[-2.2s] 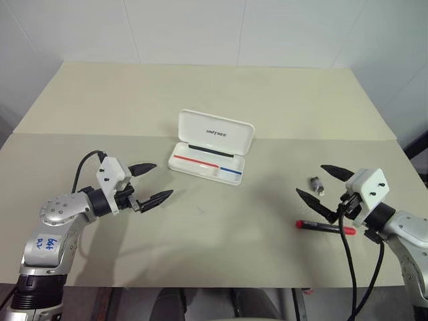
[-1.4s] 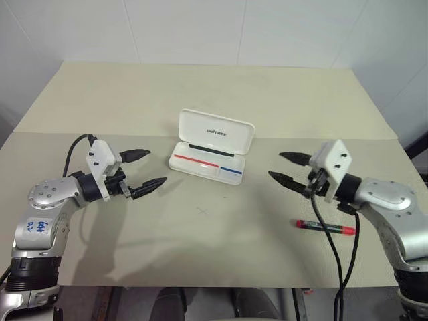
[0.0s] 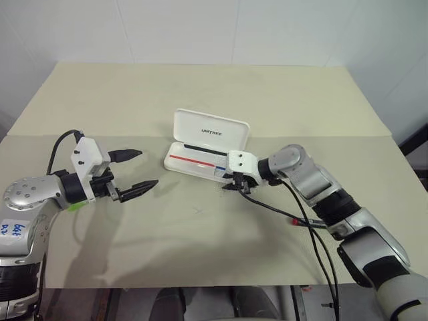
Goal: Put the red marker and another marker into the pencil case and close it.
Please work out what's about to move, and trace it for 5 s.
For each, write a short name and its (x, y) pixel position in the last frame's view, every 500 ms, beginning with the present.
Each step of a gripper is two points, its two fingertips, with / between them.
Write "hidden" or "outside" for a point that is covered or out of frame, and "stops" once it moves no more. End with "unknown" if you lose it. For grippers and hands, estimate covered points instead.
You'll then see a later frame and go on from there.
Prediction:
white pencil case: (207, 147) (214, 161) (222, 179) (224, 185) (223, 187) (228, 187) (234, 187) (234, 185) (233, 184) (231, 183) (228, 184)
red and black marker: (320, 224) (319, 225) (318, 226) (318, 226) (318, 226) (325, 230) (332, 233) (331, 231) (330, 229) (328, 217) (276, 196)
small grey eraser: hidden hidden (312, 183) (312, 183) (312, 183) (319, 186) (325, 189) (324, 188) (322, 186) (320, 184) hidden
left gripper: (142, 152)/(158, 181) (145, 159)/(160, 187) (148, 167)/(162, 196) (150, 174)/(163, 203) (150, 177)/(164, 207) (163, 175)/(173, 208) (176, 174)/(183, 208) (181, 177)/(186, 212) (180, 180)/(184, 216) (177, 181)/(181, 217) (159, 185)/(165, 220)
right gripper: (223, 176)/(222, 188) (234, 191)/(233, 198) (247, 211)/(247, 217) (249, 213)/(250, 223) (244, 208)/(247, 225) (277, 200)/(274, 223) (310, 193)/(302, 220) (329, 210)/(328, 242) (326, 221)/(326, 238) (321, 213)/(320, 222) (269, 192)/(269, 201)

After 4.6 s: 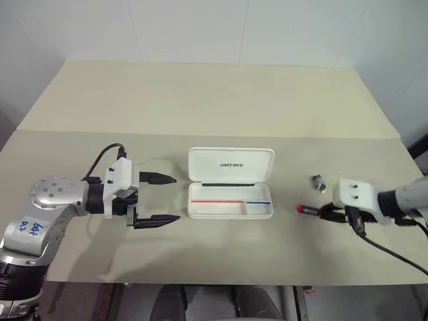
red and black marker: (328, 213) (263, 192) (243, 190) (227, 189) (226, 189) (226, 189) (226, 189) (226, 189) (229, 189) (232, 189) (234, 189)
green highlighter: hidden hidden hidden hidden hidden (83, 198) (83, 198) (84, 200) (126, 189) (173, 184) (203, 190)
left gripper: (177, 181)/(181, 217) (155, 187)/(161, 221) (148, 189)/(156, 223) (142, 191)/(151, 225) (77, 183)/(92, 212) (37, 177)/(55, 201) (77, 188)/(89, 212) (84, 194)/(91, 208) (128, 183)/(131, 197) (175, 177)/(176, 192) (205, 183)/(205, 198)
right gripper: (320, 209)/(320, 217) (256, 188)/(257, 197) (238, 180)/(240, 199) (222, 172)/(225, 199) (237, 156)/(235, 186) (247, 142)/(241, 177) (249, 139)/(239, 174) (251, 138)/(240, 173) (269, 152)/(257, 182) (289, 168)/(274, 194) (299, 175)/(281, 200)

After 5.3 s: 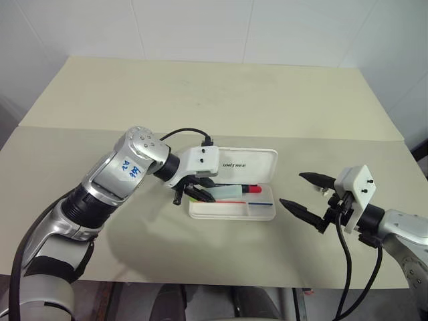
green highlighter: (215, 193) (220, 203) (221, 209) (221, 209) (219, 208) stops
small grey eraser: (322, 187) (322, 187) (322, 187) (322, 186) (319, 184) (318, 183) (316, 181) (312, 176) (291, 180) (272, 197) (262, 206)
left gripper: (216, 186)/(216, 201) (222, 195)/(221, 211) (225, 189)/(223, 215) (229, 165)/(229, 199) (199, 143)/(199, 178) (194, 143)/(196, 179) (191, 144)/(195, 180) (190, 146)/(194, 183) (188, 157)/(190, 193) (189, 171)/(190, 207) (189, 176)/(190, 212)
right gripper: (299, 174)/(280, 199) (299, 172)/(278, 197) (299, 170)/(278, 195) (312, 162)/(290, 184) (344, 161)/(323, 177) (334, 174)/(312, 184) (325, 179)/(309, 184) (316, 175)/(309, 180) (295, 176)/(291, 184) (275, 191)/(274, 201) (265, 201)/(264, 210)

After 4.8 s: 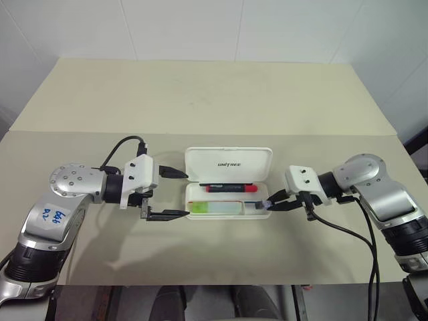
white pencil case: (229, 183) (229, 183) (230, 185) (230, 185) (230, 185) (231, 191) (232, 197) (233, 201) (232, 202) stops
small grey eraser: (264, 205) (259, 208) (256, 210) (257, 210) (257, 210) (258, 210) (259, 211) (260, 211) hidden hidden hidden
left gripper: (189, 177)/(190, 213) (189, 176)/(190, 212) (188, 173)/(190, 209) (182, 166)/(185, 195) (175, 160)/(175, 162) (185, 170)/(185, 172) (195, 180)/(195, 182) (205, 191)/(205, 193) (211, 195)/(210, 197) (197, 174)/(200, 181) (155, 138)/(170, 160)
right gripper: (267, 199)/(267, 209) (261, 197)/(261, 211) (254, 171)/(259, 203) (268, 148)/(264, 184) (289, 146)/(280, 181) (288, 147)/(278, 181) (287, 148)/(275, 181) (285, 148)/(272, 180) (281, 150)/(267, 181) (280, 154)/(266, 184) (294, 158)/(280, 188)

